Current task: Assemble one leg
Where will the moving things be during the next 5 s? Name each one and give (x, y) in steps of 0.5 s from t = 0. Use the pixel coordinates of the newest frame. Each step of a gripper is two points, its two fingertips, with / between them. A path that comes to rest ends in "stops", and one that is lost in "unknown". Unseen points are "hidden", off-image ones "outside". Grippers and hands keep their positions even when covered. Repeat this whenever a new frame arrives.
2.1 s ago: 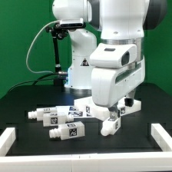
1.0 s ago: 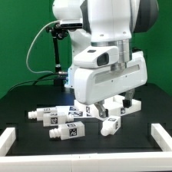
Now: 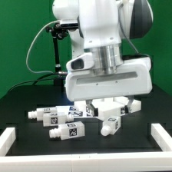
white table leg with tags: (111, 126) (111, 126) (124, 122) (151, 116) (156, 116) (155, 118) stops
gripper: (98, 116)/(124, 113) (102, 127)/(125, 127) (111, 127)/(123, 127) (153, 116)/(164, 116) (151, 120)/(161, 120) (144, 119)/(162, 119) (111, 98)/(136, 94) (99, 108)/(122, 101) (74, 122)/(87, 112) (64, 128)/(69, 119) (59, 134)/(64, 126)

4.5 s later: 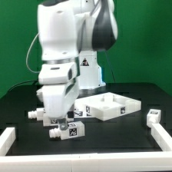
white table leg with tags: (68, 131) (70, 130) (62, 130) (39, 131) stops
gripper: (64, 128)/(69, 119) (59, 134)/(64, 126) (53, 132)/(55, 127) (27, 132)/(31, 128) (31, 119)/(41, 112) (65, 101)/(69, 95) (64, 103)/(71, 98) (71, 100)/(88, 95) (80, 103)/(96, 99) (82, 116)/(98, 111) (88, 114)/(93, 113)

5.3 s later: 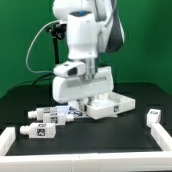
white square tabletop: (102, 104) (94, 91) (89, 90) (101, 91) (110, 94) (110, 102) (111, 122) (124, 136) (126, 138) (128, 140) (128, 141)
gripper: (85, 111)/(86, 110) (76, 98)/(77, 98) (77, 97)/(78, 96) (86, 98)/(88, 97) (84, 98)/(86, 98) (76, 108)/(79, 107) (75, 125)/(77, 125) (87, 141)/(89, 141) (88, 143)/(90, 143) (90, 147)/(92, 147) (81, 148)/(97, 148)

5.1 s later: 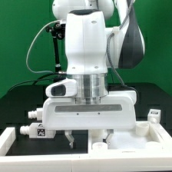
white table leg with tags: (39, 131) (39, 131) (39, 131) (39, 131) (39, 131) (40, 130) (53, 121) (76, 108) (91, 106) (104, 105) (103, 108)
gripper: (80, 148)/(98, 148) (68, 129)/(97, 127) (63, 122)/(89, 118) (43, 118)/(60, 114) (37, 122)/(51, 116) (37, 135)/(50, 127) (45, 129)/(51, 126) (89, 106)/(99, 105) (92, 106)/(102, 105) (99, 107)/(108, 106) (98, 113)/(106, 112)

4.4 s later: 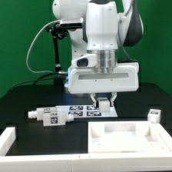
white table leg with tags: (104, 105) (103, 108) (103, 111) (103, 114) (103, 114) (103, 114) (103, 114) (103, 114) (115, 100) (122, 99) (135, 101)
gripper: (99, 107)/(108, 106) (98, 111)/(107, 111) (97, 114)/(106, 114) (91, 105)/(113, 103) (90, 111)/(113, 108) (91, 114)/(113, 112) (92, 117)/(114, 115) (96, 117)/(110, 116) (111, 102)/(122, 101) (116, 99)/(127, 97) (130, 98)/(143, 97)

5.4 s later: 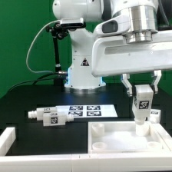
white table leg with tags: (142, 104) (147, 114) (153, 123) (158, 128) (158, 130) stops
gripper: (136, 95)/(150, 93) (139, 104)/(153, 103) (148, 112)/(162, 110) (152, 116)/(166, 114) (151, 118)/(164, 117) (144, 119)/(167, 117) (140, 122)/(170, 118) (149, 122)/(169, 121) (150, 121)/(164, 122) (152, 120)/(161, 124) (145, 122)/(166, 126)

